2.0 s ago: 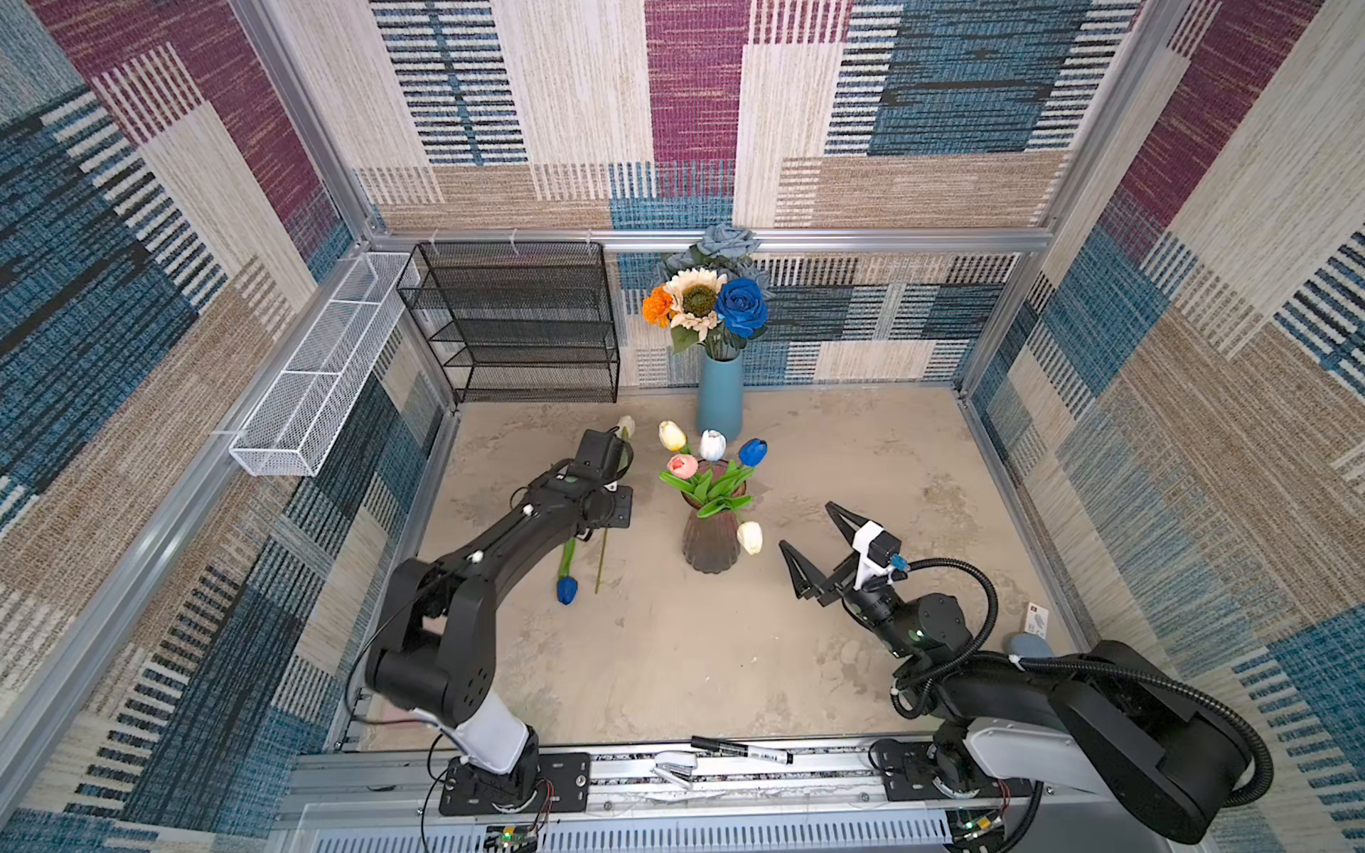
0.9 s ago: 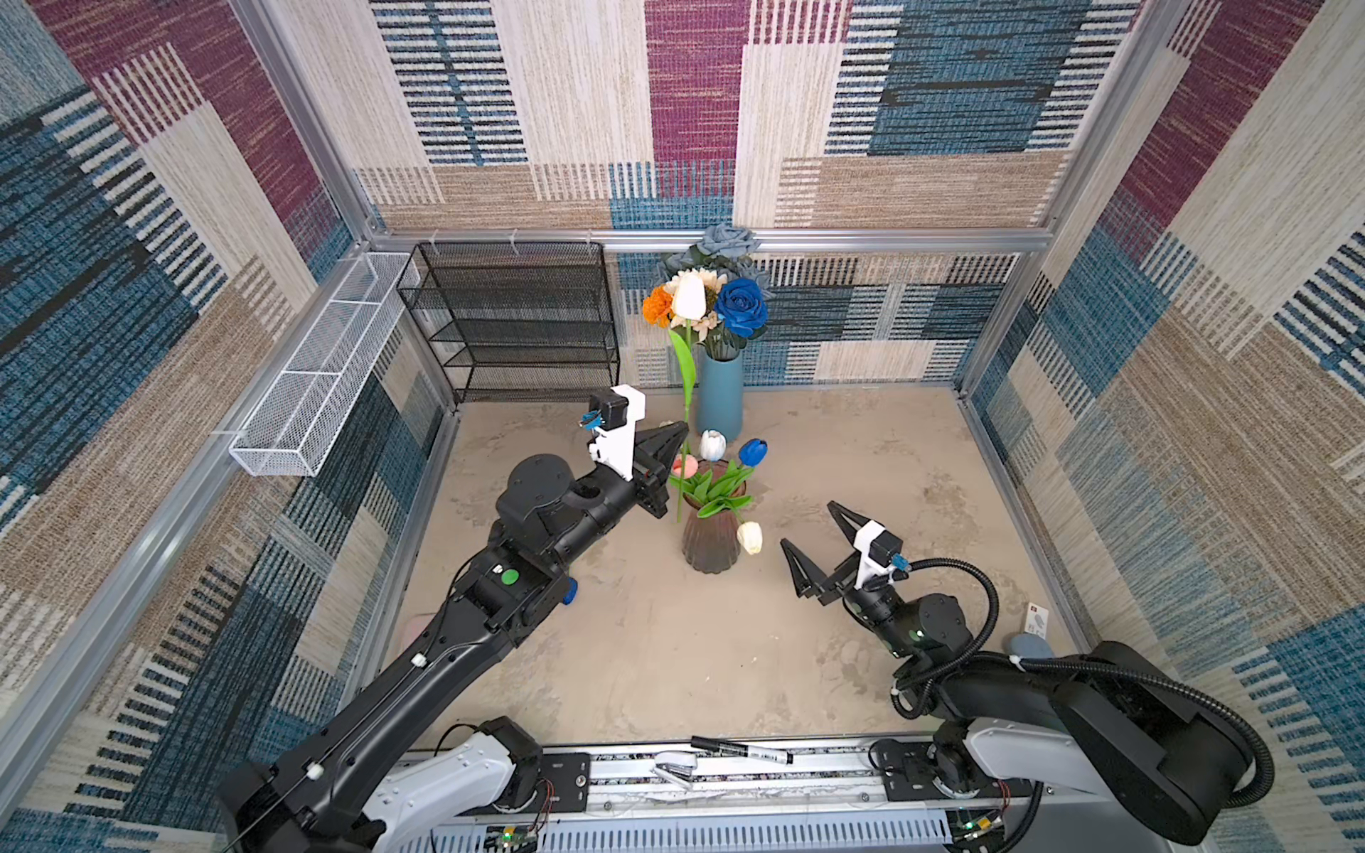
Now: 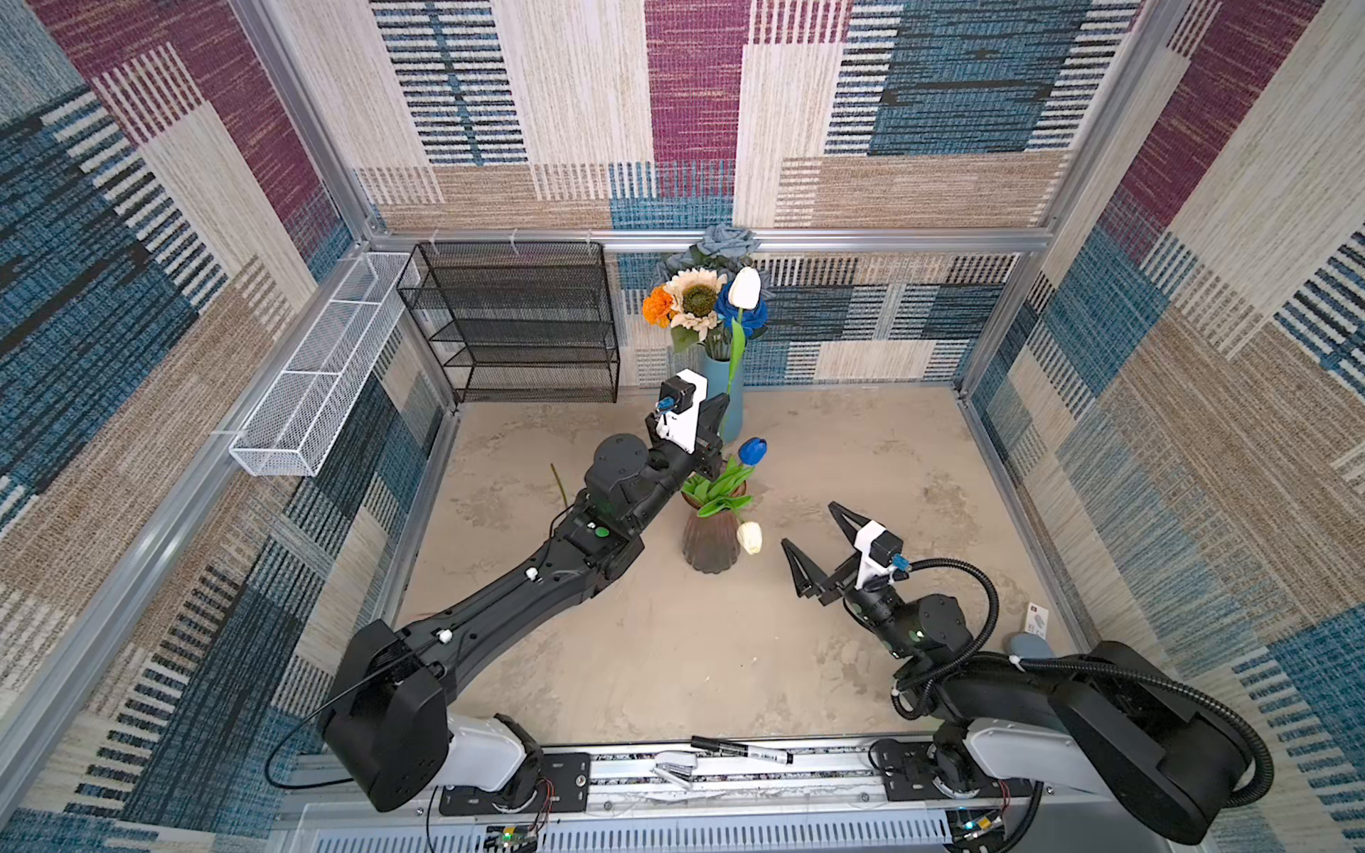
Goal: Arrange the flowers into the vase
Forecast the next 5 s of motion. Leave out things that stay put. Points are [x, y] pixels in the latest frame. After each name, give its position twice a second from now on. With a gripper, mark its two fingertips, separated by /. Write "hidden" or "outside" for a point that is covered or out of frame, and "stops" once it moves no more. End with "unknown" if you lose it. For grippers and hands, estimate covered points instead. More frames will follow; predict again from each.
white tulip: [734, 384] [736, 401] [711, 424] [711, 429] [719, 423] [723, 418] [714, 412] [725, 418] [722, 429] [725, 434] [726, 446]
robot's left gripper: [725, 397]/[727, 398] [726, 415]/[729, 417] [707, 427]/[718, 434] [708, 430]/[709, 431] [727, 430]/[728, 431] [727, 413]/[729, 414] [718, 404]/[720, 405] [729, 411]/[731, 412] [719, 430]/[720, 430] [708, 425]/[728, 438] [708, 429]/[720, 439]

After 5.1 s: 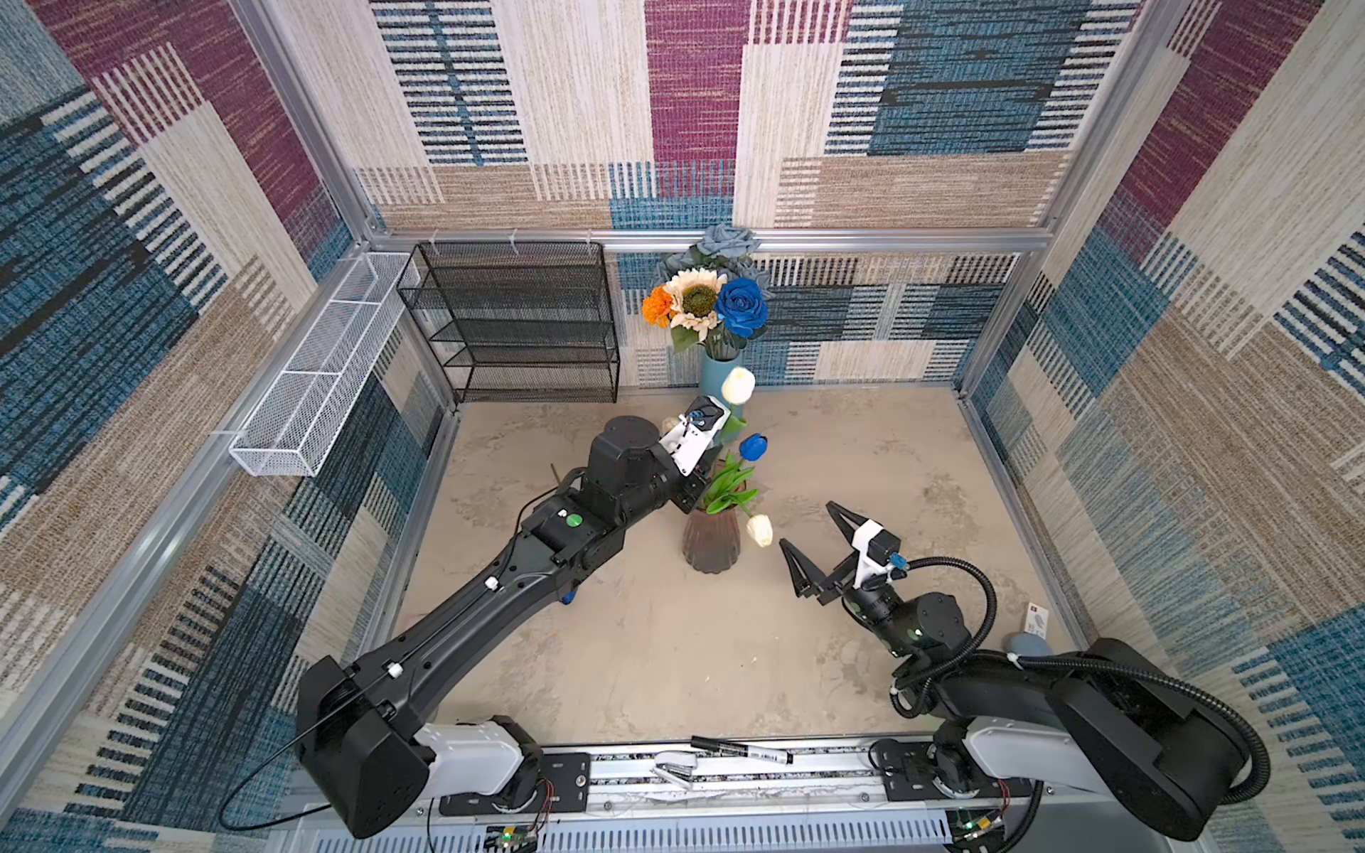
white tulip: [725, 450] [723, 490] stops
blue tulip: [567, 542] [567, 542] [567, 542] [567, 542] [580, 555] [621, 599] [662, 635] [706, 642] [712, 663] stops
robot's left gripper: [707, 437]/[719, 448] [686, 438]/[700, 451] [504, 452]/[528, 448] [554, 516]/[575, 513] [585, 526]/[586, 526] [639, 574]/[641, 574] [679, 625]/[680, 626] [721, 618]/[724, 640] [647, 567]/[672, 601] [596, 574]/[630, 593] [599, 580]/[632, 601]
robot's right gripper: [783, 540]/[828, 505] [782, 541]/[827, 506] [782, 541]/[827, 505] [782, 541]/[827, 505] [782, 541]/[827, 505] [796, 533]/[844, 497] [831, 532]/[883, 494] [806, 557]/[843, 514] [753, 629]/[772, 586] [713, 676]/[731, 645] [704, 692]/[717, 660]

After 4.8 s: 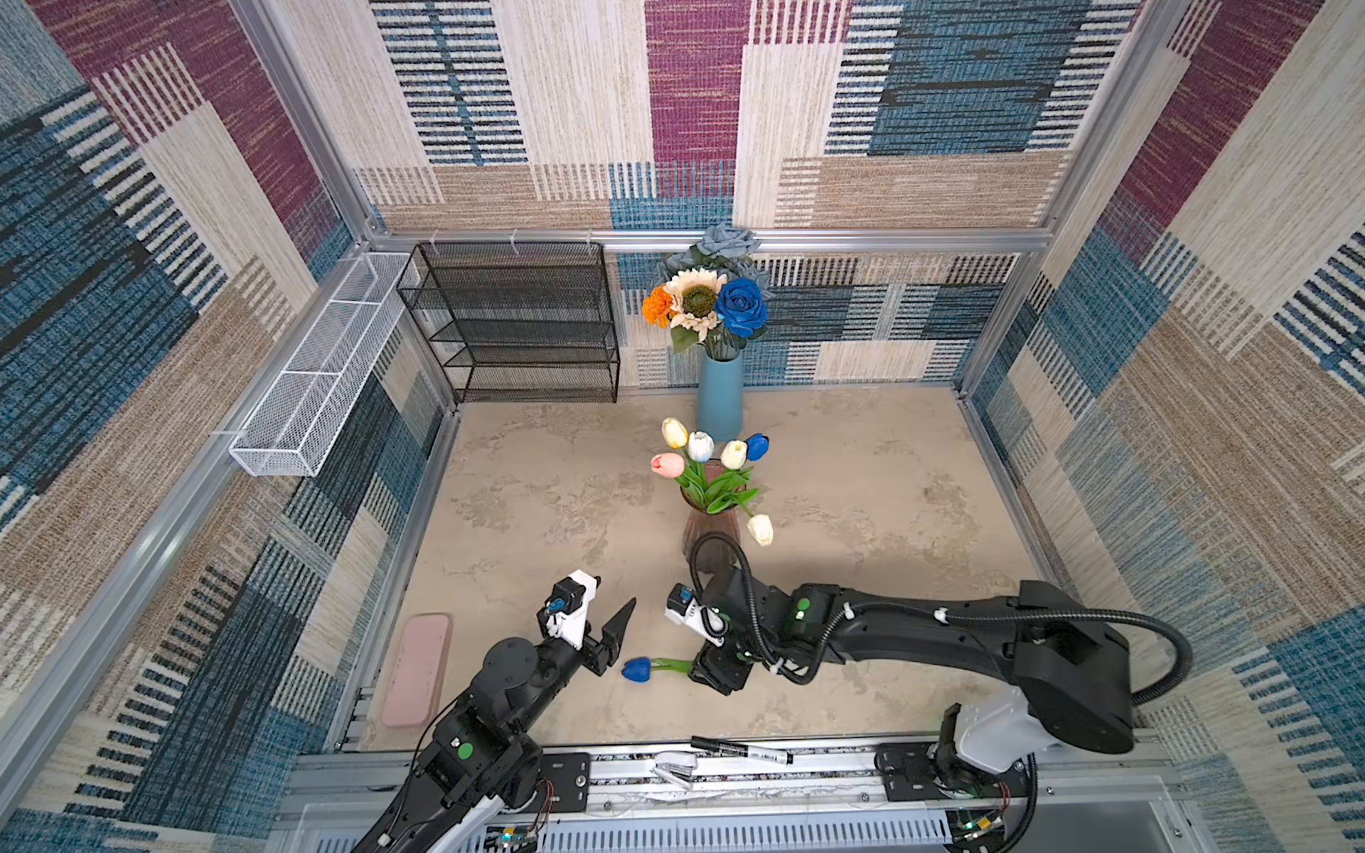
blue tulip: [712, 663] [714, 661] [714, 663] [708, 665] [708, 665] [711, 660] [691, 621] [672, 496] [709, 425] [712, 424] [704, 437]
robot's left gripper: [600, 580]/[633, 600] [601, 583]/[634, 604] [599, 579]/[633, 600] [582, 564]/[620, 582] [577, 562]/[615, 579] [577, 562]/[616, 579] [558, 549]/[600, 564] [488, 529]/[535, 530] [578, 496]/[621, 507] [596, 491]/[637, 504] [596, 494]/[637, 508]
robot's right gripper: [692, 678]/[709, 645] [721, 694]/[731, 659] [728, 673]/[730, 661] [710, 658]/[711, 656] [716, 686]/[724, 638] [706, 666]/[707, 653] [689, 636]/[690, 633] [649, 492]/[651, 488] [711, 411]/[713, 408] [703, 424]/[705, 421] [702, 430]/[705, 428]

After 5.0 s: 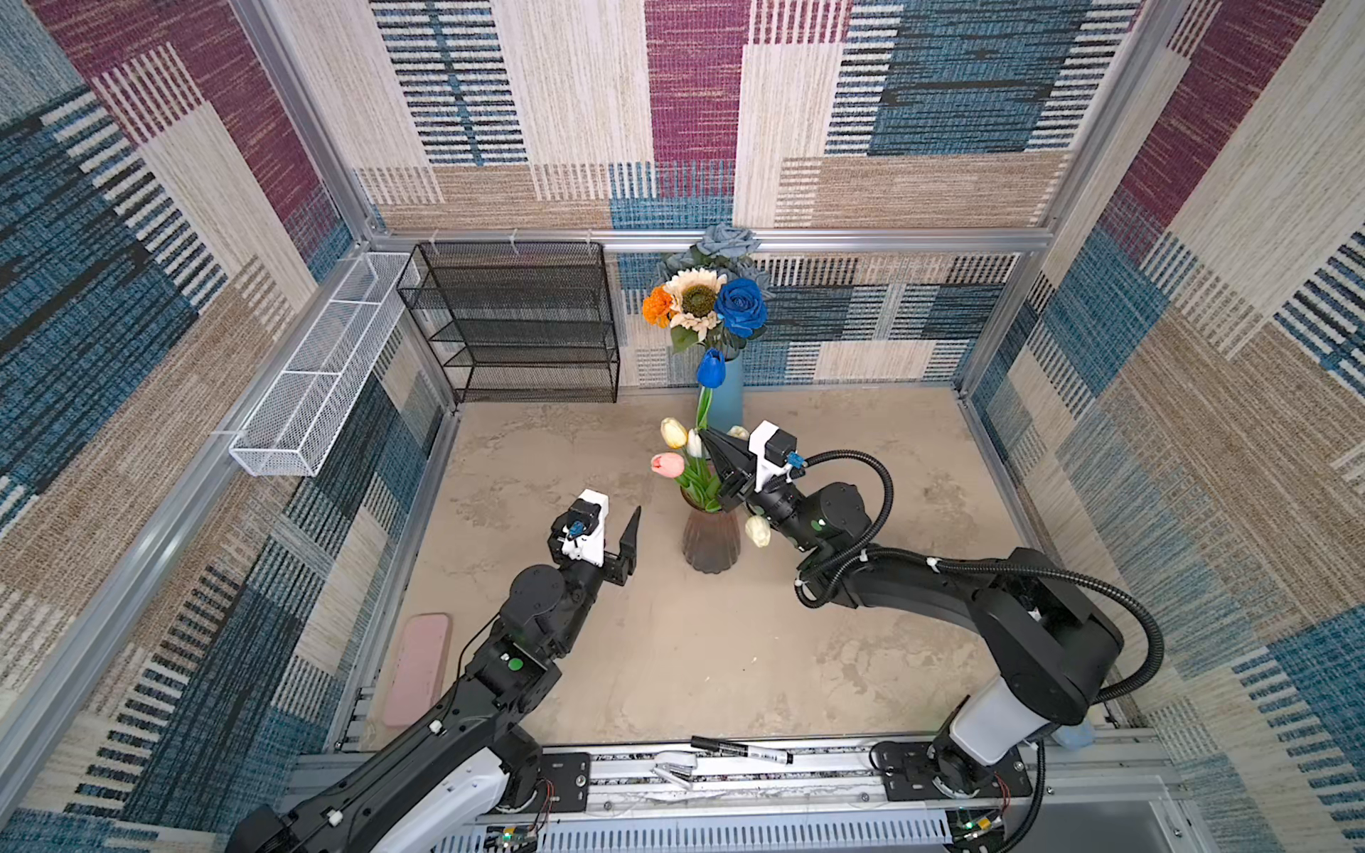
white tulip: hidden [723, 480] [724, 478] [725, 477] [725, 476] [734, 474] [778, 455] [819, 406] [816, 354] stops
blue tulip: [704, 437] [711, 462] [712, 471] [712, 475] [712, 478] [723, 474] [766, 453] [807, 404] [805, 352] stops
brown glass vase: [710, 531] [710, 531] [710, 531] [710, 531] [711, 531] [721, 528] [761, 508] [799, 455] [794, 400] stops
robot's left gripper: [596, 494]/[637, 508] [601, 488]/[642, 502] [594, 506]/[640, 522] [605, 515]/[650, 535] [605, 513]/[650, 533] [601, 510]/[647, 530] [594, 508]/[642, 527] [592, 510]/[640, 529] [586, 505]/[636, 523] [577, 505]/[629, 519] [505, 517]/[561, 510]
robot's right gripper: [702, 430]/[705, 428] [708, 405]/[751, 377] [790, 509]/[838, 478] [731, 545]/[763, 503] [690, 519]/[717, 474] [694, 507]/[713, 479] [738, 485]/[762, 462] [800, 412]/[828, 398] [781, 367]/[807, 352] [779, 374]/[819, 353] [814, 413]/[862, 396]

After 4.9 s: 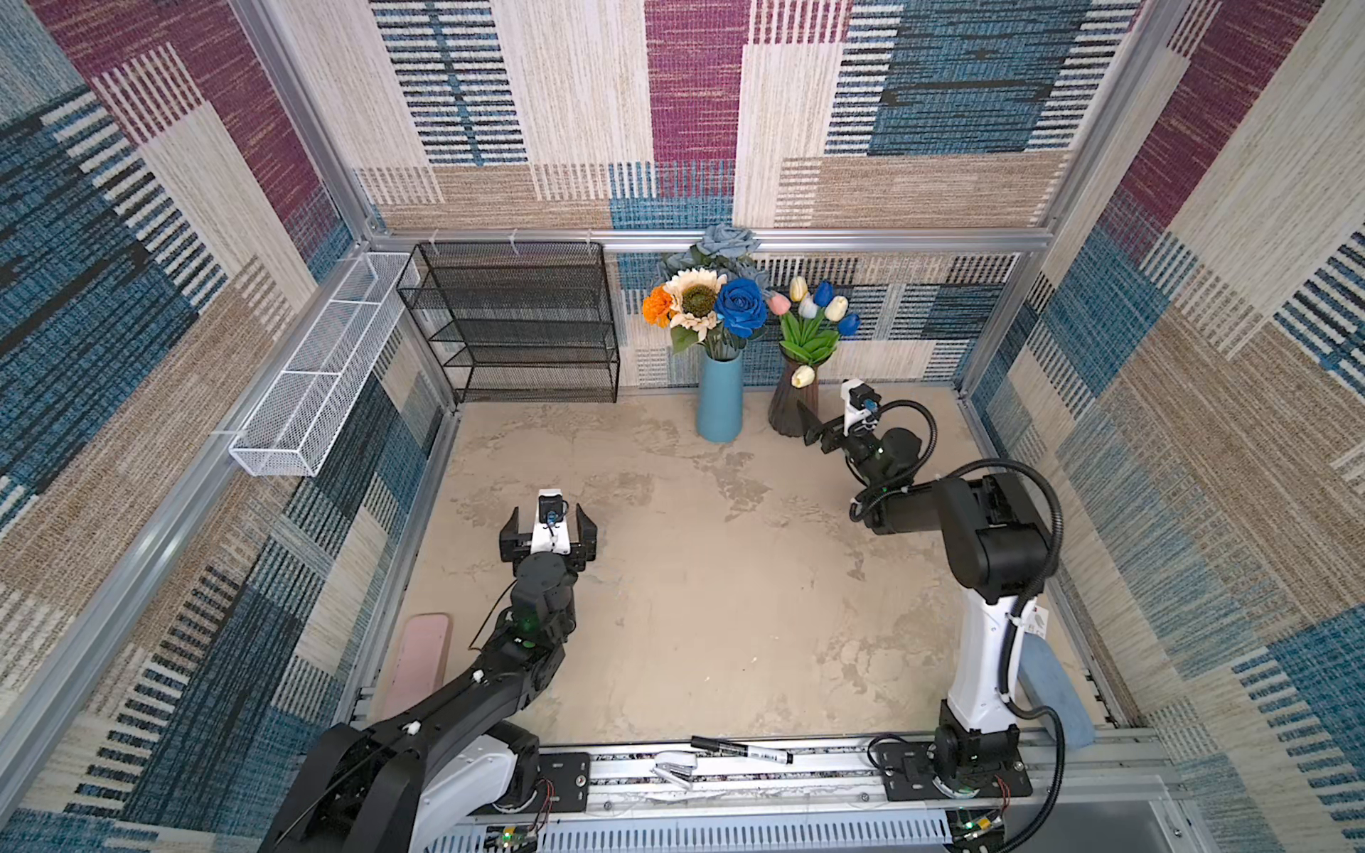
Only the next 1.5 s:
robot's left gripper: [519, 510]/[576, 507] [500, 541]/[550, 534] [522, 529]/[573, 529] [507, 510]/[560, 506]
robot's right gripper: [801, 400]/[846, 381] [873, 470]/[931, 470] [876, 514]/[934, 514] [880, 493]/[935, 492]

